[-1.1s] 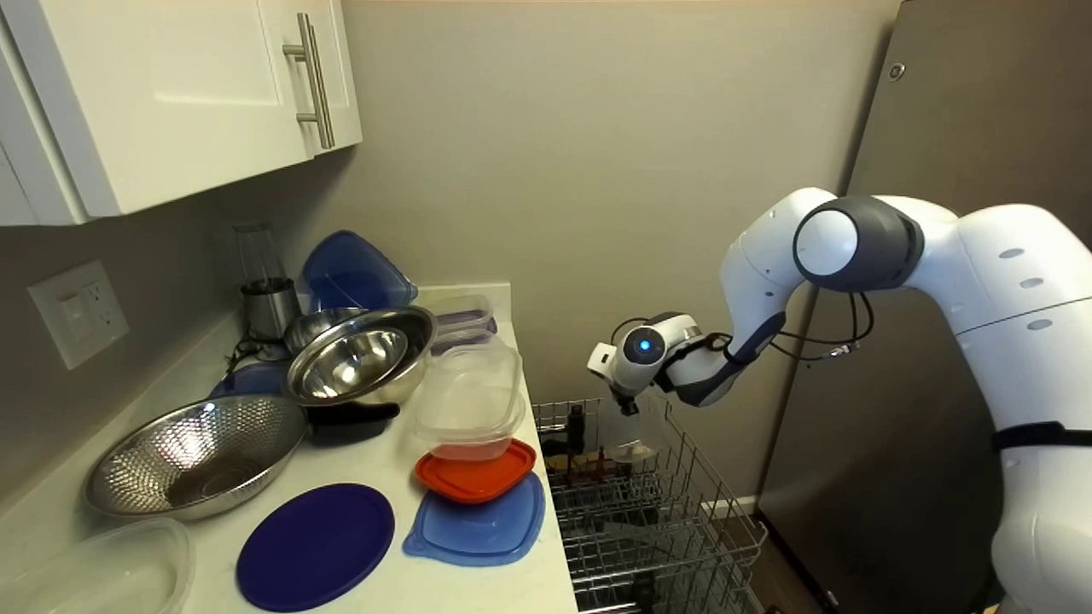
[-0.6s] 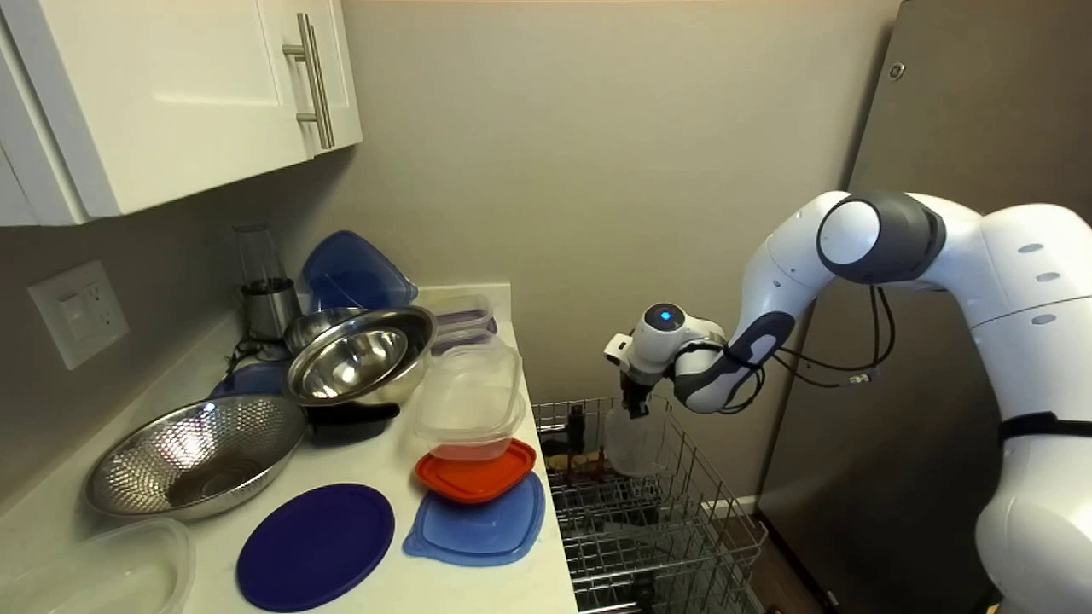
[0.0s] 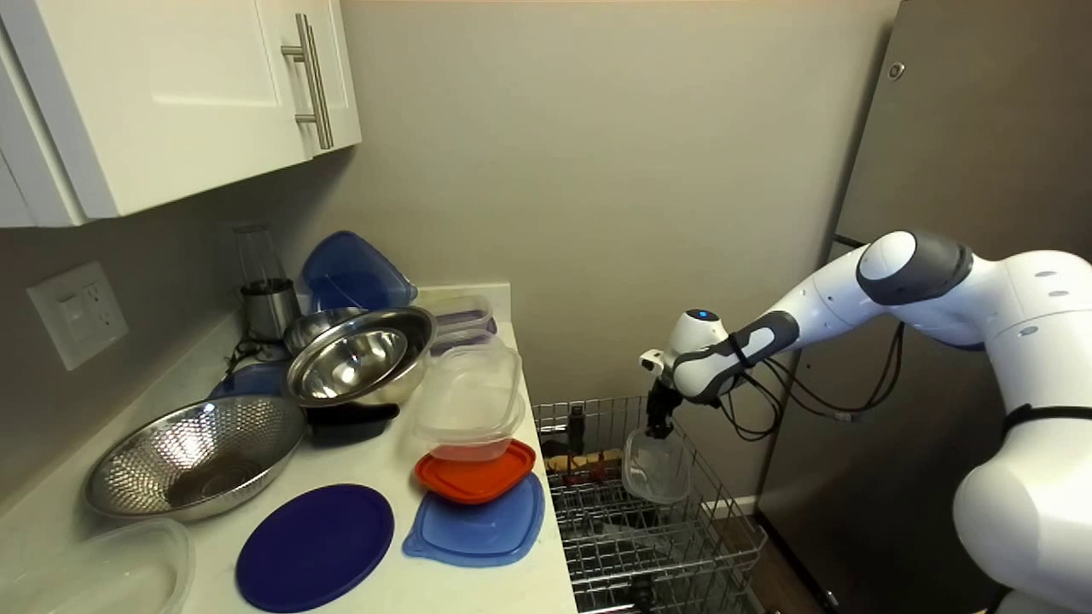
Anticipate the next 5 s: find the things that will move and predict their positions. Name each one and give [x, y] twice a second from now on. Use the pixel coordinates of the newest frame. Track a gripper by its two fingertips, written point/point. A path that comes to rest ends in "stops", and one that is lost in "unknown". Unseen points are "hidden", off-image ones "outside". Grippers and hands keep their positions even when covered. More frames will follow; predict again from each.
clear plastic container: [657, 464] [655, 461] [650, 449] [646, 445] [642, 442] [633, 438] [625, 434] [618, 428] [628, 406] [616, 391] [615, 367]
gripper: [648, 434]/[649, 437] [650, 432]/[651, 435] [647, 422]/[647, 424] [635, 419]/[636, 420] [630, 414]/[632, 415] [628, 413]/[630, 414] [625, 412]/[626, 413] [604, 404]/[605, 404] [605, 385]/[607, 384] [588, 377]/[591, 376] [583, 348]/[586, 346]

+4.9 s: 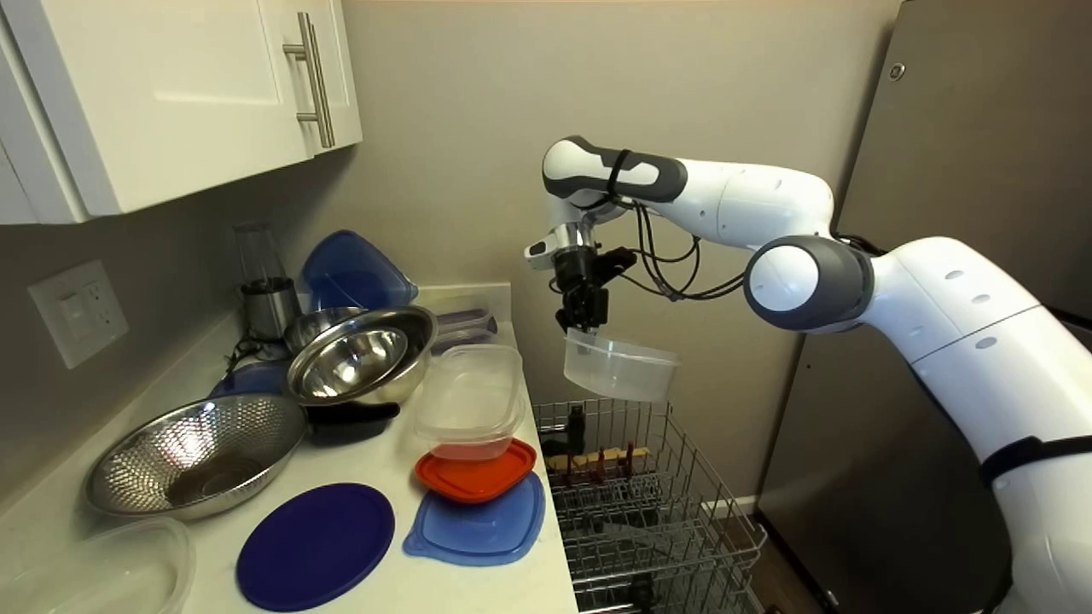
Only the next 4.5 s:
clear plastic container: [618, 368] [598, 354] [573, 353] [533, 347] [505, 339] [484, 342] [478, 352] [479, 369] stops
gripper: [586, 353]/[590, 352] [565, 328]/[569, 327] [541, 332]/[545, 331] [515, 321]/[518, 322] [497, 312]/[498, 312] [476, 316]/[478, 317] [470, 326]/[471, 327] [467, 331]/[473, 335] [469, 315]/[479, 323] [476, 296]/[488, 303]

